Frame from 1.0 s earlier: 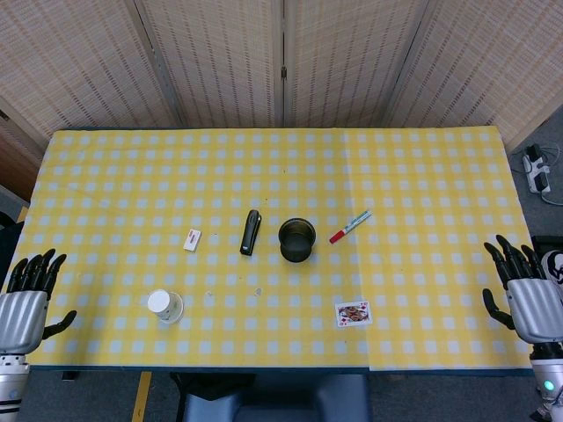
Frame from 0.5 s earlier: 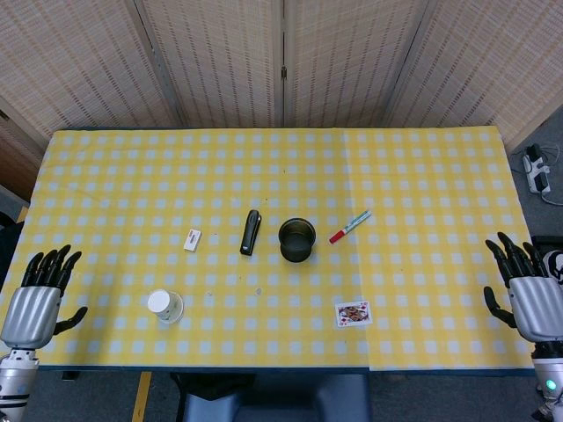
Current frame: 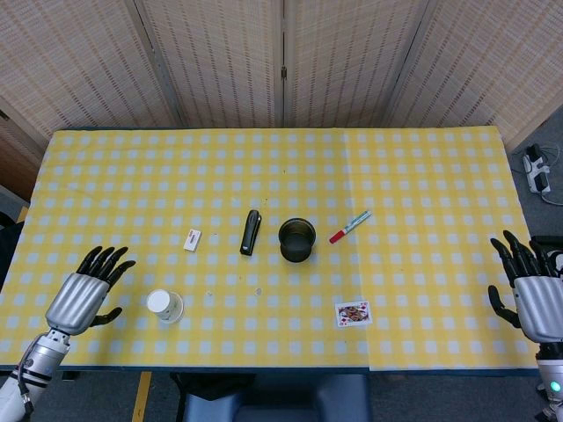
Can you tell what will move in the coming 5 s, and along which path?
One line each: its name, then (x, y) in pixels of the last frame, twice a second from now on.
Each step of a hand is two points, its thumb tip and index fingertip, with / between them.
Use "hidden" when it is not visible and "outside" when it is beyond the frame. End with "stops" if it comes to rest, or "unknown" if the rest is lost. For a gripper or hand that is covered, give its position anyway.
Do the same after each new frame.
white paper cup: (165, 305) (165, 305) (165, 305) (165, 305) (165, 305) (165, 305) (166, 305) (166, 301) (162, 288) (144, 285) (132, 295)
left robot hand: (121, 309)/(134, 262) (141, 319)/(161, 276) (148, 319)/(168, 282) (153, 318)/(172, 285) (154, 318)/(172, 287) (155, 316)/(172, 289) (156, 314)/(172, 290) (155, 311)/(171, 288) (150, 300)/(166, 275) (132, 299)/(147, 272) (122, 307)/(136, 281)
right robot hand: (491, 287)/(492, 239) (491, 288)/(493, 240) (495, 288)/(498, 241) (500, 287)/(502, 240) (500, 287)/(502, 240) (500, 287)/(503, 240) (501, 287)/(504, 240) (501, 287)/(504, 240) (502, 286)/(505, 239) (500, 285)/(503, 238) (497, 285)/(500, 238)

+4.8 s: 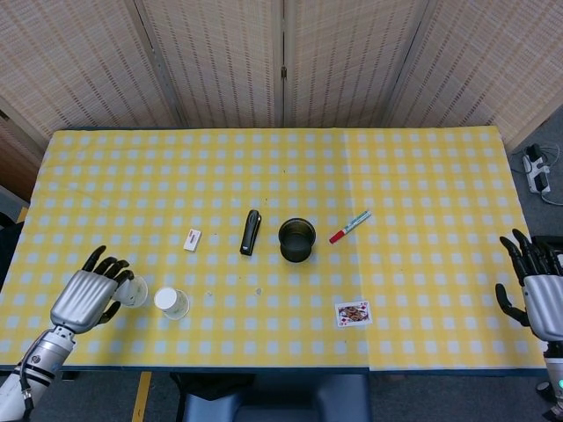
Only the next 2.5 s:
white paper cup: (128, 290) (136, 302) (142, 301) stops
left robot hand: (119, 303)/(133, 277) (128, 313)/(141, 288) (133, 311)/(147, 288) (132, 307)/(146, 274) (121, 300)/(132, 259) (83, 283)/(81, 242)

